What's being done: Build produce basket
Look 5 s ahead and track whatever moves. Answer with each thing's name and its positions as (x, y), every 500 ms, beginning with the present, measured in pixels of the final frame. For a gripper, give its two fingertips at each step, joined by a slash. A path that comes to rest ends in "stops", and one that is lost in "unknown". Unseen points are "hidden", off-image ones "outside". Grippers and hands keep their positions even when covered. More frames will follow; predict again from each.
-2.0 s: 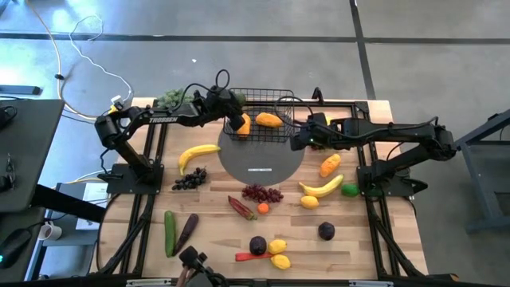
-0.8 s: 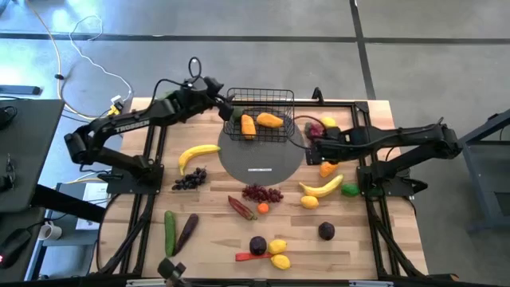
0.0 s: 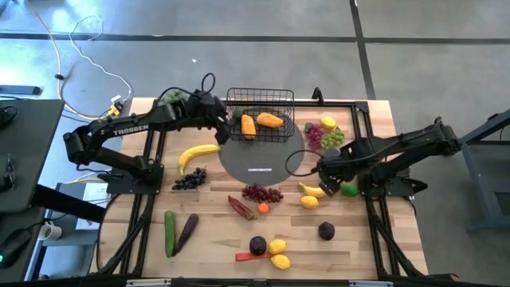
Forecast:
green lime: (350, 190) (350, 190) (350, 190) (350, 190) (350, 190) (351, 190) hidden hidden hidden hidden (265, 124)
robot's right gripper: (330, 185)/(341, 174) (343, 192)/(351, 179) (346, 193)/(353, 181) (344, 195)/(351, 182) (346, 197)/(353, 184) (348, 195)/(353, 185) (348, 193)/(351, 186) (331, 189)/(335, 183) (295, 163)/(299, 157) (279, 141)/(283, 135) (263, 128)/(266, 123)

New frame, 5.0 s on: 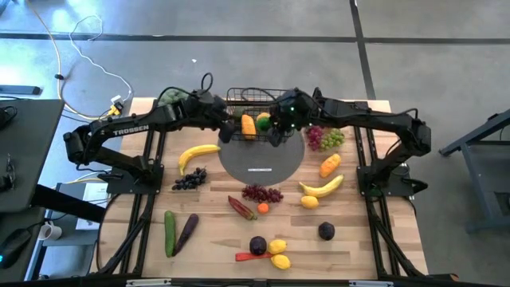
green lime: (265, 124) (261, 116) (257, 109) (252, 107) (249, 106) (249, 105) (247, 103) (239, 98) (237, 95) (240, 95) (247, 102)
robot's left gripper: (235, 118)/(242, 128) (244, 111)/(249, 124) (245, 105)/(250, 118) (245, 103)/(250, 116) (243, 100)/(249, 114) (244, 98)/(250, 110) (246, 102)/(250, 109) (236, 98)/(240, 105) (233, 95)/(237, 102) (238, 97)/(242, 103) (239, 106)/(243, 112)
robot's right gripper: (263, 128)/(266, 123) (256, 117)/(260, 113) (256, 111)/(260, 108) (250, 106)/(254, 105) (246, 108)/(250, 107) (245, 107)/(249, 106) (246, 106)/(252, 104) (252, 97)/(260, 95) (253, 95)/(262, 93) (260, 90)/(269, 88) (263, 91)/(273, 89)

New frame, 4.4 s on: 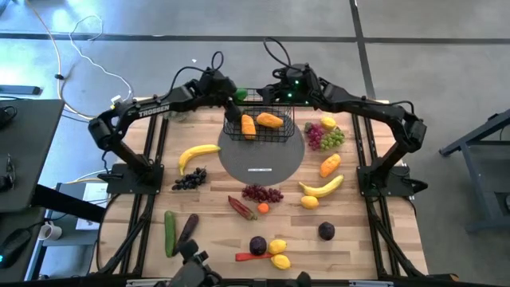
green lime: (239, 94) (246, 101) (253, 107) (256, 110) stops
robot's left gripper: (237, 95)/(240, 102) (239, 106)/(243, 111) (236, 103)/(243, 111) (234, 96)/(242, 106) (229, 86)/(238, 96) (225, 88)/(233, 98) (225, 88)/(233, 99) (225, 88)/(233, 99) (224, 89)/(233, 100) (222, 88)/(231, 99) (220, 86)/(229, 97)
robot's right gripper: (258, 90)/(267, 88) (263, 91)/(273, 89) (264, 92)/(274, 90) (270, 98)/(280, 96) (281, 118)/(292, 116) (298, 138)/(311, 135) (315, 150)/(328, 146) (325, 164)/(331, 152) (337, 166)/(333, 154) (334, 167)/(328, 155) (330, 171)/(324, 160)

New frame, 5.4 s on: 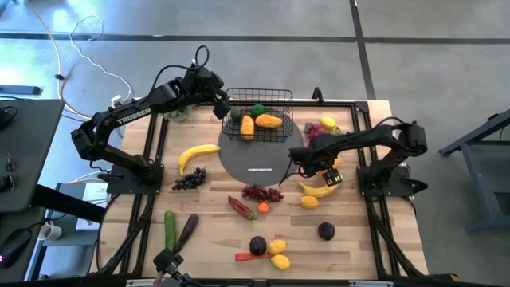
orange papaya: (330, 165) (333, 165) (333, 166) (323, 168) (299, 160) (276, 140) (276, 112) (281, 87) (277, 92) (278, 98) (275, 106)
robot's right gripper: (329, 173)/(324, 162) (330, 174)/(326, 163) (327, 172)/(326, 166) (312, 169)/(316, 164) (292, 157)/(297, 154) (272, 133)/(277, 131) (278, 88)/(283, 85) (277, 87)/(282, 83) (271, 93)/(276, 89) (270, 101)/(275, 97) (270, 104)/(277, 99)

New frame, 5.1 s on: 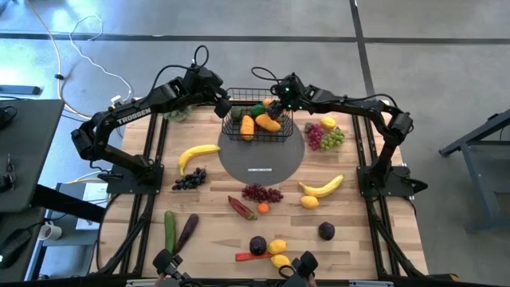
robot's left gripper: (220, 86)/(229, 97) (215, 96)/(225, 107) (210, 121)/(218, 131) (200, 144)/(208, 155) (192, 164)/(200, 177) (174, 190)/(186, 200) (162, 212)/(176, 218) (159, 222)/(175, 226) (159, 223)/(175, 227) stops
robot's right gripper: (269, 105)/(278, 98) (270, 101)/(279, 95) (272, 98)/(281, 90) (277, 92)/(286, 85) (276, 100)/(286, 94) (270, 122)/(279, 114) (269, 146)/(277, 137) (270, 161)/(278, 152) (270, 167)/(278, 157) stops

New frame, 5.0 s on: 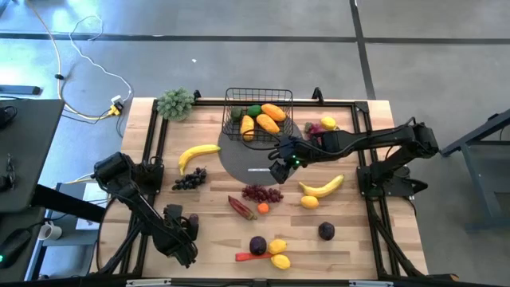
green cucumber: hidden hidden hidden (188, 186) (191, 154) (203, 134) (217, 119) (231, 104) (234, 105) (235, 110) (237, 112)
robot's left gripper: (163, 224)/(177, 226) (164, 218)/(170, 219) (171, 213)/(178, 214) (186, 181)/(192, 182) (191, 141)/(197, 142) (199, 108)/(205, 110) (212, 87)/(217, 89) (232, 89)/(237, 91) (234, 96)/(239, 97) (234, 104)/(239, 105) (233, 104)/(242, 107)
robot's right gripper: (270, 168)/(278, 158) (271, 168)/(278, 159) (271, 167)/(278, 158) (271, 155)/(279, 147) (274, 137)/(284, 130) (280, 119)/(290, 115) (281, 108)/(291, 104) (284, 103)/(294, 99) stops

